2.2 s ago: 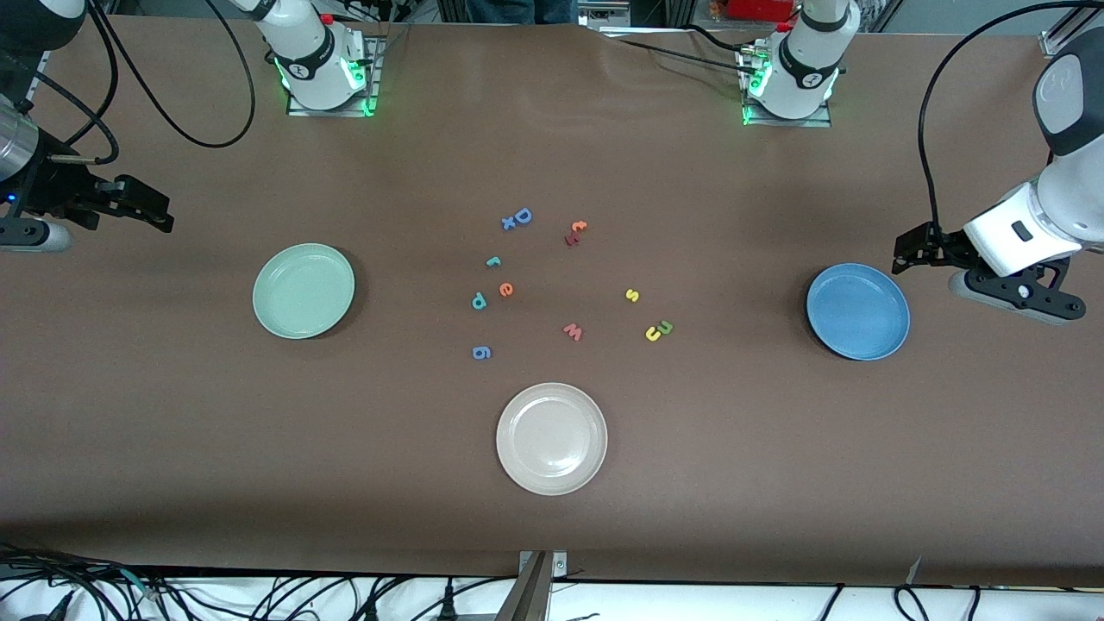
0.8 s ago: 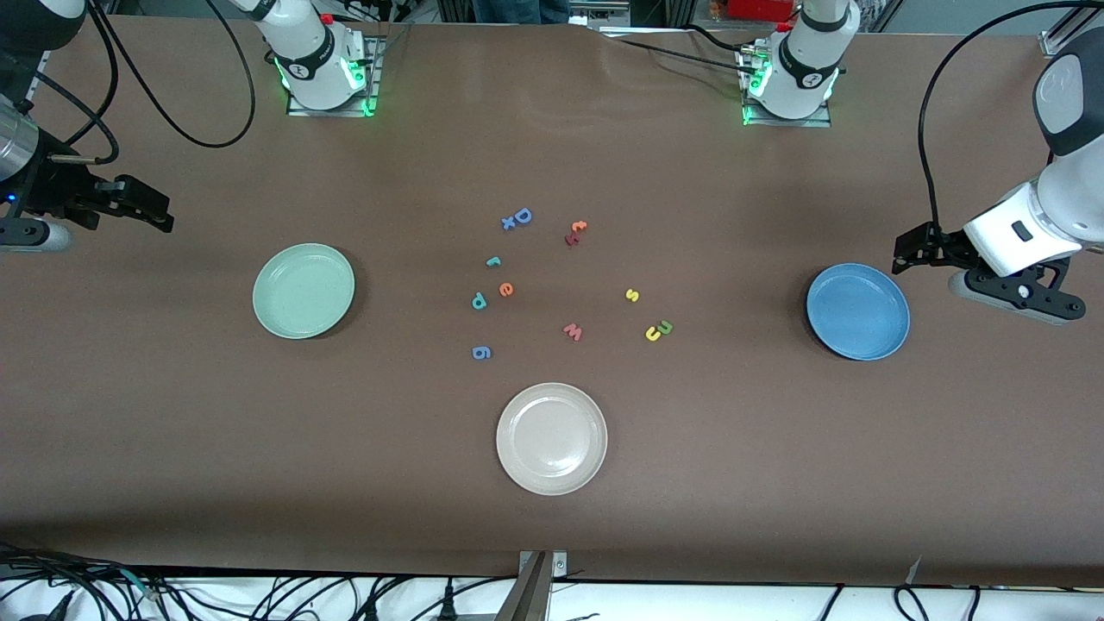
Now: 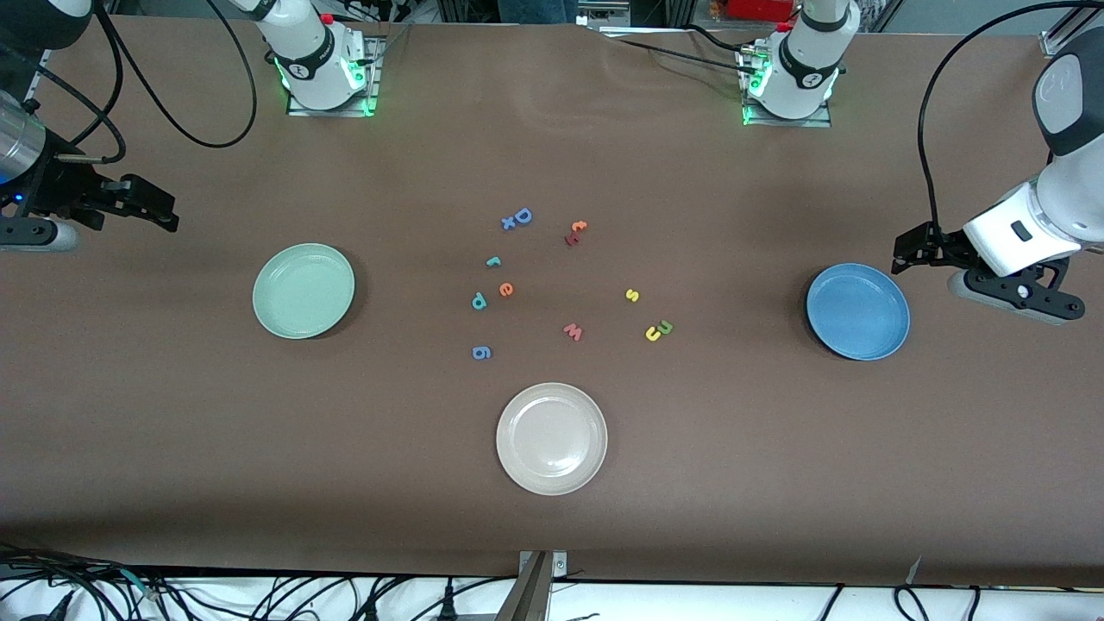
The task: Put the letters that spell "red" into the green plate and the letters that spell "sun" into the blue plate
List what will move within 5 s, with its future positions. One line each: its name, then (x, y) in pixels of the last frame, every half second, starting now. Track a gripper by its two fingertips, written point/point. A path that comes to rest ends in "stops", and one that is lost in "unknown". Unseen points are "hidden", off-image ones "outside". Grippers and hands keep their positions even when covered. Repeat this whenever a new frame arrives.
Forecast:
robot's left gripper: (896, 267)/(958, 286) (870, 265)/(931, 287) (794, 275)/(849, 304) (726, 314)/(767, 344) (697, 313)/(730, 343) (680, 311)/(713, 338) (662, 311)/(694, 337) (655, 314)/(688, 338) (654, 318)/(686, 341) (661, 327)/(678, 340) (673, 335)/(686, 344)
robot's right gripper: (105, 225)/(173, 227) (149, 226)/(216, 224) (220, 240)/(283, 232) (328, 270)/(384, 266) (396, 282)/(446, 282) (435, 297)/(476, 296) (458, 299)/(487, 298) (467, 302)/(490, 300) (473, 303)/(485, 302) (441, 307)/(454, 305) (334, 305)/(348, 301)

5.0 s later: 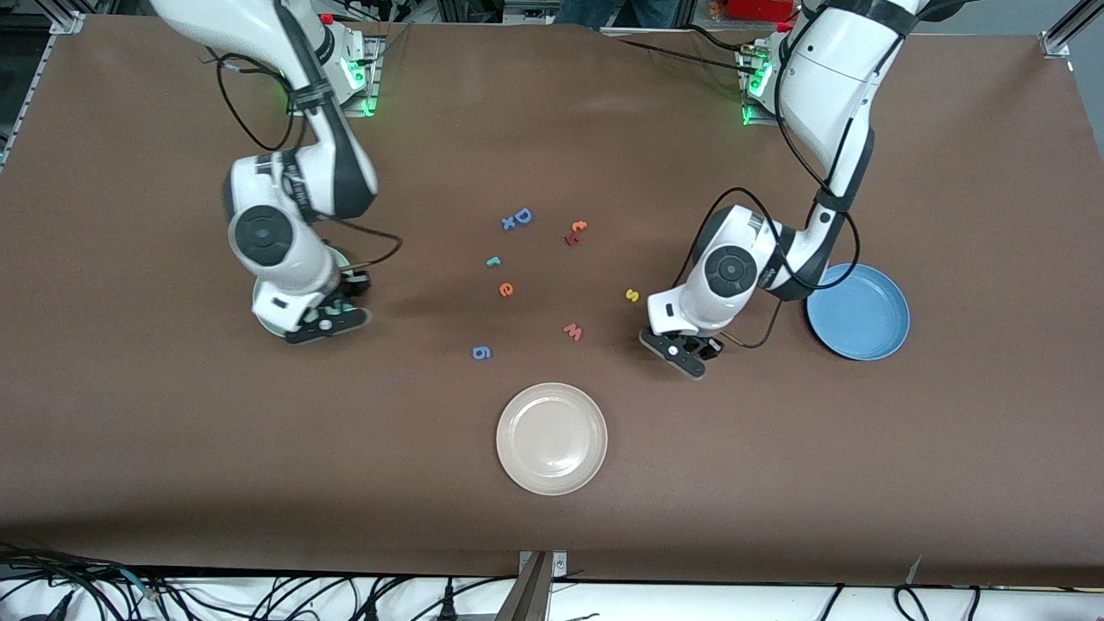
robot's left gripper: (672, 335)/(685, 344) (719, 351)/(730, 358) (793, 346)/(804, 353) (854, 324)/(865, 332) (852, 313)/(862, 320) (843, 309)/(875, 330) (793, 320)/(834, 347) (718, 327)/(756, 358) (681, 335)/(716, 368) (649, 339)/(681, 370) (640, 331)/(671, 361)
robot's right gripper: (336, 305)/(350, 301) (285, 295)/(297, 291) (279, 305)/(307, 296) (314, 294)/(361, 285) (422, 284)/(468, 278) (480, 284)/(515, 283) (493, 291)/(514, 290) (497, 291)/(510, 291) (433, 291)/(447, 288) (317, 285)/(330, 280) (288, 275)/(301, 271)

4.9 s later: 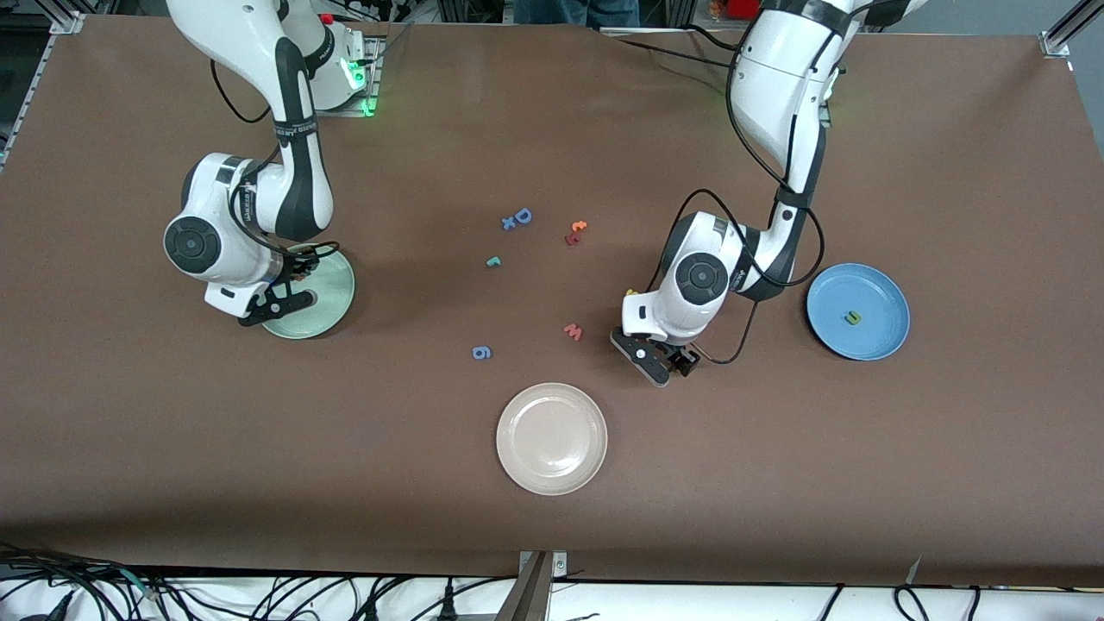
robot's left gripper: (641, 332)/(672, 363) (645, 324)/(676, 354) (649, 328)/(672, 350) (650, 330)/(670, 349) (655, 336)/(665, 346) (694, 355)/(704, 364) (809, 354)/(819, 363) (841, 315)/(852, 323) (830, 301)/(841, 308) (822, 301)/(855, 322) (758, 305)/(799, 329)
robot's right gripper: (290, 276)/(303, 271) (294, 272)/(306, 268) (290, 275)/(324, 265) (308, 279)/(352, 268) (375, 263)/(423, 260) (454, 254)/(500, 258) (469, 245)/(506, 261) (473, 253)/(496, 267) (479, 255)/(497, 266) (487, 255)/(499, 263) (490, 257)/(497, 261)

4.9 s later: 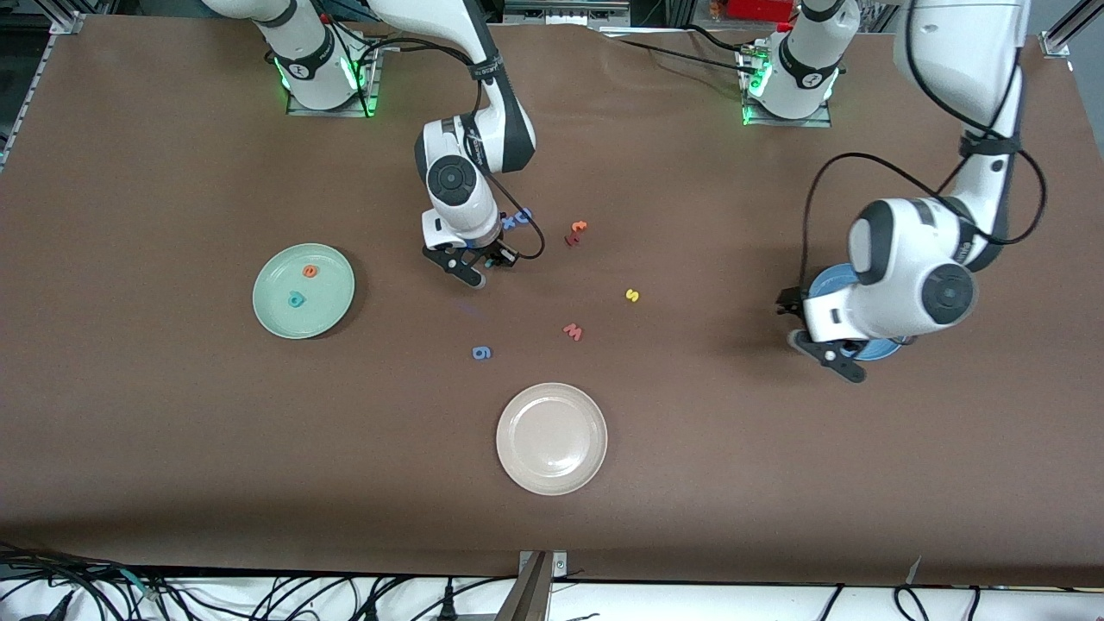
robot's left gripper: (776, 307)/(816, 333) (704, 294)/(747, 313) (702, 293)/(746, 310) (685, 278)/(729, 297) (634, 280)/(677, 292) (626, 293)/(667, 300) (621, 286)/(659, 295) (619, 282)/(654, 292) (627, 288)/(641, 293) (668, 314)/(681, 319) (793, 334)/(806, 341)
robot's right gripper: (490, 257)/(497, 261) (466, 259)/(473, 263) (382, 251)/(391, 253) (313, 265)/(322, 265) (325, 281)/(339, 280) (298, 288)/(339, 281) (275, 281)/(324, 269) (290, 274)/(344, 264) (266, 266)/(326, 259) (168, 234)/(234, 228) (95, 213)/(160, 214)

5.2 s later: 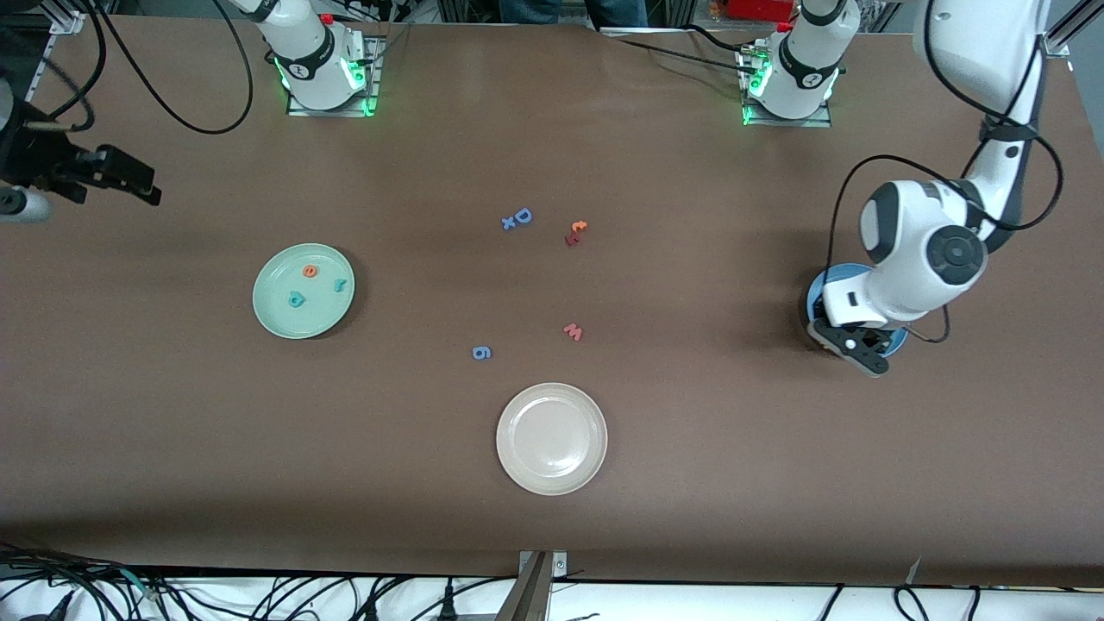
robot's left gripper: (825, 331)/(837, 339) (841, 299)/(851, 308) (836, 291)/(856, 309) (877, 298)/(924, 330) (903, 295)/(962, 324) (919, 300)/(983, 321) (941, 306)/(1009, 324) (947, 287)/(1016, 296) (921, 274)/(989, 282) stops
robot's right gripper: (89, 197)/(158, 199) (89, 182)/(159, 184) (95, 190)/(164, 191) (97, 213)/(165, 215) (98, 225)/(164, 227) (97, 222)/(163, 225) (97, 214)/(163, 216) stops

